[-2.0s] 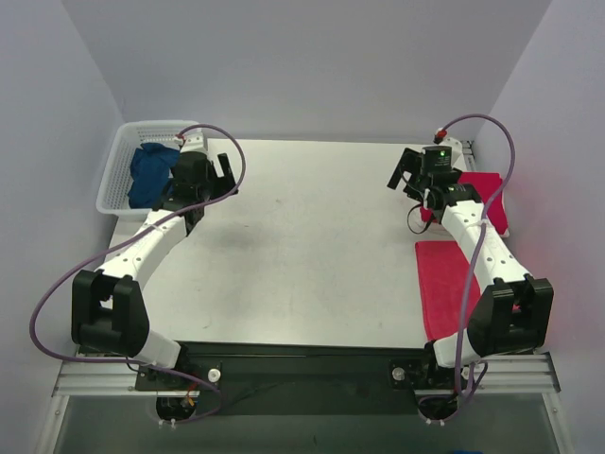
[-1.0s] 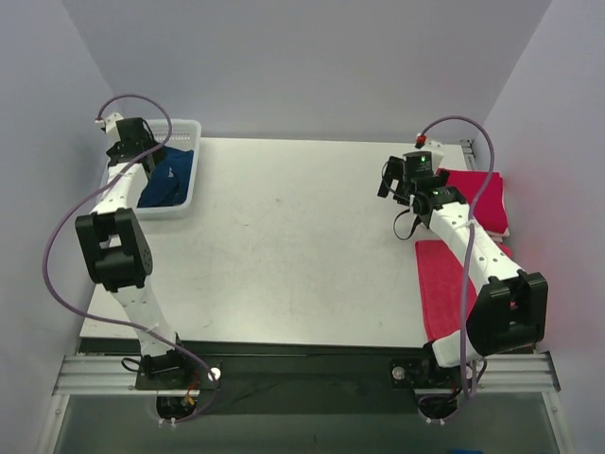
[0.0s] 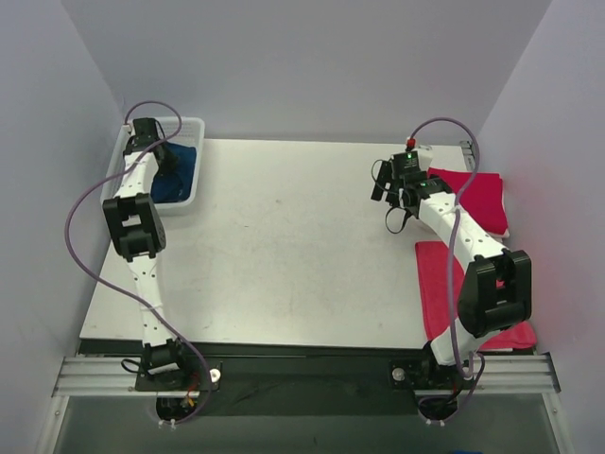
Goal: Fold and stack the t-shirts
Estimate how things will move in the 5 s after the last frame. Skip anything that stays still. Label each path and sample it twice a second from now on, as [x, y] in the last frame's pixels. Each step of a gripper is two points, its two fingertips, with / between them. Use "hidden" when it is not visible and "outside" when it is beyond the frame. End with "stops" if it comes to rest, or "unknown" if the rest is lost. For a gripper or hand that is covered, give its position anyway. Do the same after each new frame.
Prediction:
blue printed t-shirt: [165, 172] [174, 156] [220, 143] [284, 206] [312, 234] [314, 236] [308, 234] [305, 231] [314, 231] [320, 231] [320, 232]
robot's left gripper: [174, 166]/[174, 166] [165, 121]/[165, 121] [213, 83]/[213, 83] [292, 177]/[298, 178] [289, 244]/[309, 248] [255, 232]/[278, 229] [237, 245]/[257, 237] [238, 239]/[255, 231] [243, 238]/[243, 238] [258, 255]/[266, 253] [271, 254]/[271, 254]
robot's right gripper: [379, 195]/[409, 202] [374, 197]/[404, 203] [380, 195]/[410, 202] [390, 193]/[421, 203] [376, 223]/[407, 229] [338, 251]/[366, 251] [324, 269]/[344, 268] [346, 263]/[346, 263] [383, 246]/[383, 246] stops

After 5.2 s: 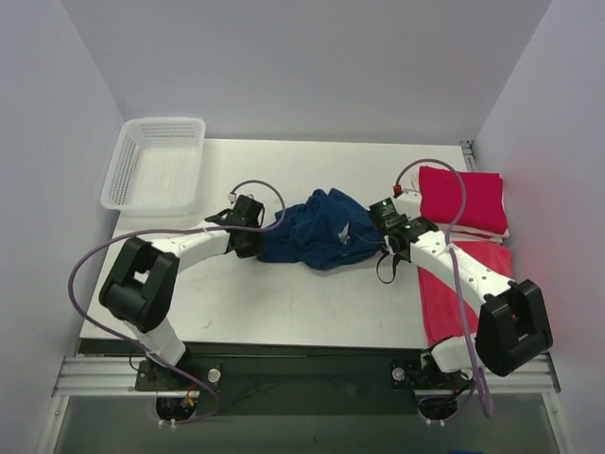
blue printed t-shirt: [320, 232] [321, 220] [332, 210] [332, 227] [325, 235] [320, 236] [317, 236] [317, 236] [317, 236] [317, 236] [323, 234]
robot's left gripper: [258, 252]/[258, 252] [205, 187]/[205, 187] [191, 167]/[191, 167] [196, 174]/[196, 174] [226, 240]/[226, 240] [224, 223]/[224, 223] [221, 222]/[221, 222] stops
robot's right gripper: [391, 246]/[391, 246] [444, 208]/[444, 208] [463, 177]/[463, 177] [458, 163]/[458, 163] [401, 175]/[418, 182] [328, 224]/[339, 223] [302, 244]/[317, 242] [295, 244]/[310, 241] [299, 248]/[309, 246] [306, 250]/[307, 250] [323, 239]/[323, 239]

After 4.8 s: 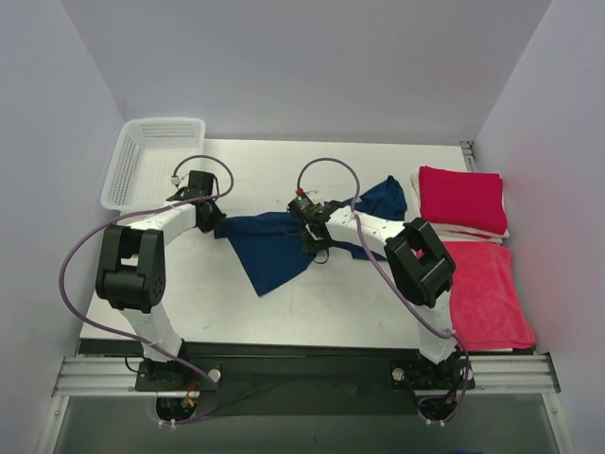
blue printed t-shirt: [318, 236] [324, 234] [321, 235] [321, 235] [321, 235] [321, 235] [321, 235] [321, 235] [321, 235] [320, 234] [325, 197]
robot's left gripper: [217, 224]/[217, 224] [218, 223]/[218, 223] [218, 223]/[218, 223] [218, 223]/[218, 223] [218, 223]/[218, 223] [218, 223]/[218, 223] [218, 223]/[218, 223] [218, 223]/[218, 223] [218, 225]/[218, 225] [218, 215]/[218, 215] [197, 144]/[197, 144]
robot's right gripper: [312, 249]/[312, 249] [329, 229]/[334, 228] [319, 240]/[329, 239] [309, 251]/[319, 249] [312, 251]/[322, 249] [314, 247]/[323, 246] [319, 246]/[319, 246] [319, 244]/[319, 244] [323, 237]/[323, 237] [360, 214]/[360, 214] [432, 141]/[432, 141]

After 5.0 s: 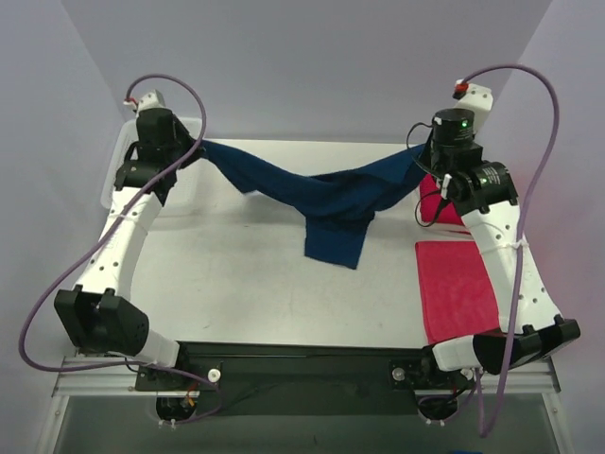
blue printed t-shirt: [325, 197] [331, 197] [334, 219] [328, 218] [320, 207] [320, 207] [320, 207] [320, 208] [320, 211] stops
robot's left gripper: [197, 143]/[197, 143] [137, 130]/[137, 130] [151, 137]/[151, 137] [201, 184]/[201, 184] [217, 189]/[217, 189] [215, 186]/[215, 186] [212, 188]/[212, 188] [210, 188]/[210, 188] [208, 175]/[208, 175] stops
robot's right gripper: [432, 141]/[432, 141] [503, 133]/[503, 133] [495, 102]/[495, 102] [419, 120]/[419, 120] [389, 133]/[412, 136] [333, 243]/[338, 242] [310, 267]/[314, 266] [306, 272]/[308, 272] [342, 297]/[343, 296] [346, 296]/[359, 293] [343, 307]/[354, 304]

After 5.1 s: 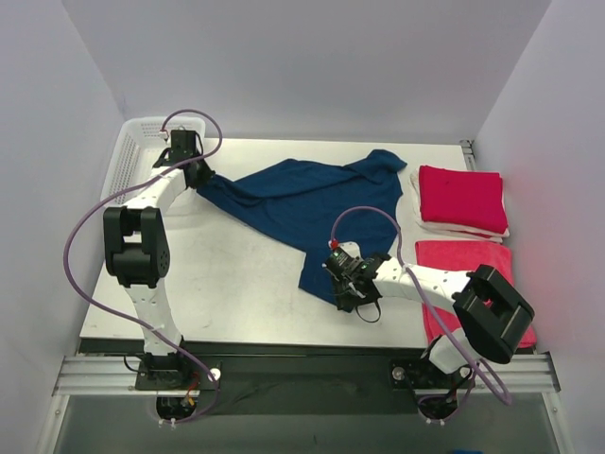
blue printed t-shirt: [320, 215] [320, 213] [320, 210] [321, 219] [321, 223] [321, 224] [321, 224] [323, 221] [332, 200] [321, 222] [313, 228]
robot's left gripper: [208, 178]/[208, 178] [208, 181]/[208, 181] [205, 181]/[205, 181] [222, 247]/[222, 247] [208, 253]/[218, 246] [207, 268]/[217, 263] [211, 272]/[220, 268] [213, 255]/[213, 255] [179, 158]/[179, 158] [117, 145]/[117, 145] [177, 130]/[177, 130]
robot's right gripper: [342, 308]/[351, 305] [347, 309]/[347, 309] [392, 240]/[392, 240] [421, 247]/[421, 247] [418, 253]/[419, 253] [415, 258]/[415, 258] [416, 259]/[416, 260] [418, 246]/[418, 247] [477, 158]/[477, 158] [523, 160]/[523, 161] [433, 76]/[433, 76]

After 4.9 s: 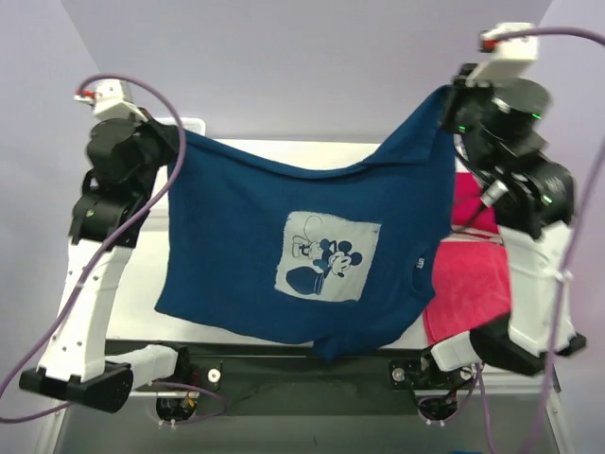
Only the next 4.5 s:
blue printed t-shirt: [313, 242] [316, 171] [351, 196] [328, 226] [309, 246] [311, 221] [303, 209] [302, 212] [302, 215] [302, 218]
robot's left gripper: [169, 126]/[169, 126] [165, 129]/[165, 129] [130, 140]/[130, 140] [137, 108]/[137, 108] [217, 181]/[217, 181] [218, 146]/[218, 146] [210, 139]/[210, 139] [215, 147]/[215, 147] [210, 159]/[210, 159] [205, 153]/[205, 153]
robot's right gripper: [445, 78]/[446, 78] [459, 70]/[459, 70] [556, 137]/[557, 137] [509, 74]/[510, 74] [389, 118]/[389, 118] [389, 114]/[389, 114] [392, 134]/[392, 135] [395, 139]/[395, 139] [391, 171]/[391, 171] [394, 172]/[395, 173]

